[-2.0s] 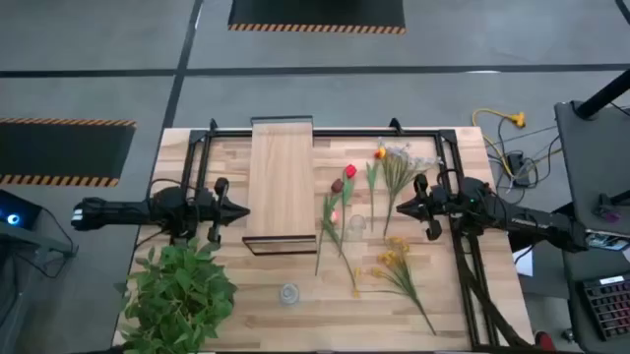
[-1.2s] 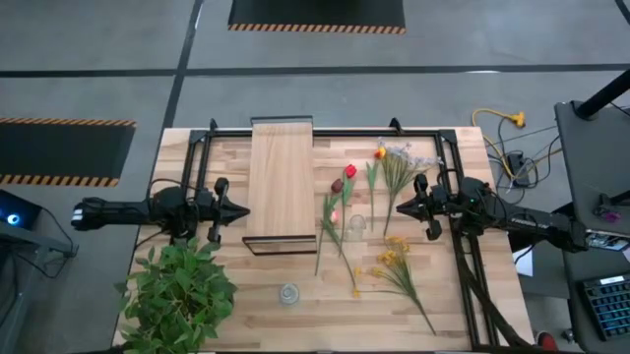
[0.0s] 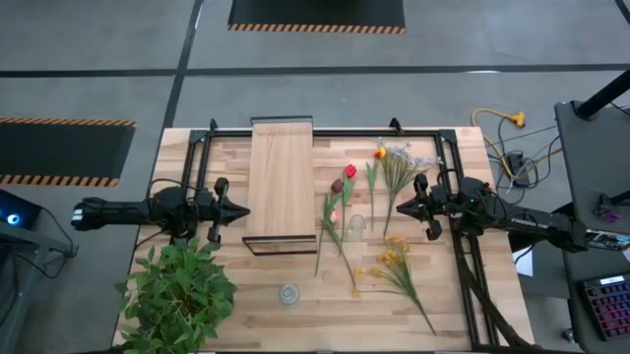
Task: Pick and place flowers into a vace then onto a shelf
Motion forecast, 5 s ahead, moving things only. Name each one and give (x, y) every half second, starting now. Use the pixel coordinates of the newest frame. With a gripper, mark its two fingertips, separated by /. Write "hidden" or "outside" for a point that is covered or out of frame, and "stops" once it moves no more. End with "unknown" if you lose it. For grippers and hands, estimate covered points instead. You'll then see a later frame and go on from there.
right gripper: (396, 207)/(396, 209) (396, 207)/(396, 209) (396, 207)/(396, 209) (396, 207)/(396, 209) (396, 207)/(396, 209) (396, 207)/(396, 209) (396, 207)/(396, 209) (396, 207)/(396, 209) (397, 204)/(396, 207) (401, 186)/(399, 192) (405, 169)/(402, 178)

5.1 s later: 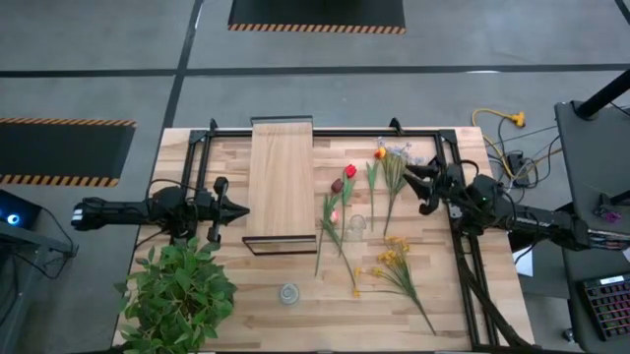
pale blue flower bunch: (401, 174) (401, 174) (401, 174) (401, 174) (401, 174) (400, 174) (398, 174) (393, 172) (392, 152) (372, 145) (353, 149)
right gripper: (406, 165)/(403, 175) (407, 171)/(399, 179) (408, 176)/(396, 183) (408, 183)/(392, 188) (403, 191)/(385, 193) (400, 195)/(385, 196) (394, 196)/(389, 196) (399, 194)/(395, 195) (401, 183)/(397, 184) (382, 178)/(380, 180) (362, 180)/(362, 183)

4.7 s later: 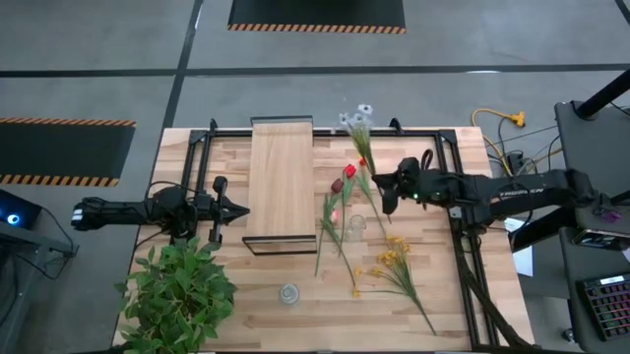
pale blue flower bunch: (362, 144) (346, 153) (331, 163) (330, 175) (335, 181) (340, 187) (353, 194) stops
right gripper: (372, 176)/(371, 179) (356, 183)/(355, 186) (340, 191)/(340, 194) (340, 201)/(340, 204) (346, 203)/(344, 208) (353, 201)/(350, 211) (365, 200)/(361, 216) (373, 209)/(369, 225) (387, 224)/(379, 239) (402, 250)/(390, 261) (412, 277)/(398, 287)

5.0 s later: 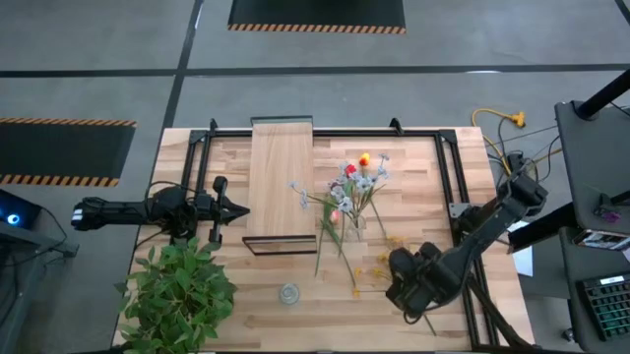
yellow flower bunch: (399, 275) (399, 275) (399, 275) (396, 277) (393, 280) (382, 282) (369, 283) (356, 284) (368, 256) (379, 227) (378, 215)
right gripper: (412, 277)/(398, 287) (414, 285)/(401, 293) (415, 293)/(403, 299) (412, 296)/(407, 300) (411, 296)/(407, 299) (400, 293)/(397, 296) (386, 289)/(384, 292) (373, 285)/(372, 288) (375, 258)/(374, 261) (377, 231)/(376, 234) (375, 222)/(374, 225)

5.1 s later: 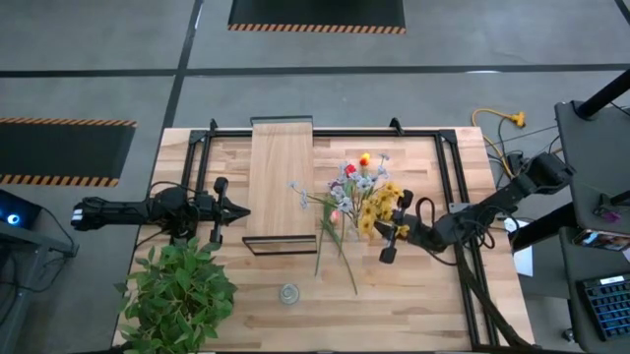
yellow flower bunch: (378, 214) (375, 207) (372, 204) (370, 211) (368, 211) (367, 211) (366, 211) (366, 211) (366, 211) (364, 212) (359, 213)
right gripper: (375, 222)/(374, 225) (374, 217)/(373, 220) (376, 209)/(368, 221) (379, 210)/(368, 229) (382, 211)/(371, 232) (385, 211)/(374, 234) (399, 218)/(386, 237) (409, 209)/(390, 220) (405, 200)/(385, 209) (395, 196)/(376, 204) (384, 198)/(368, 205)

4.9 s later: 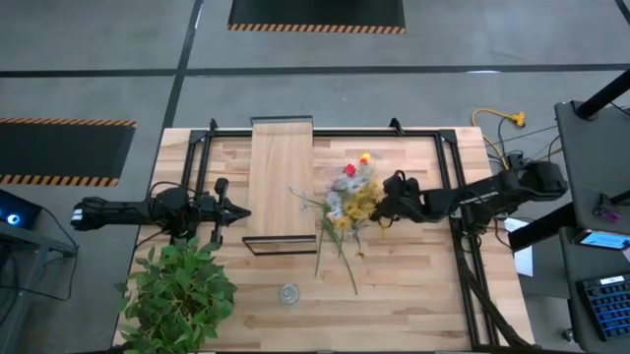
orange-yellow tulip: (367, 188) (369, 189) (372, 190) (374, 191) (381, 200) (388, 225) (392, 246) (391, 251) stops
right gripper: (385, 198)/(367, 206) (383, 199)/(369, 205) (380, 200)/(372, 204) (378, 201)/(374, 203) (385, 208)/(381, 210) (393, 234)/(389, 237) (400, 256)/(395, 259) (400, 261)/(393, 265) (400, 258)/(389, 266) (397, 252)/(383, 262) (387, 248)/(374, 259)

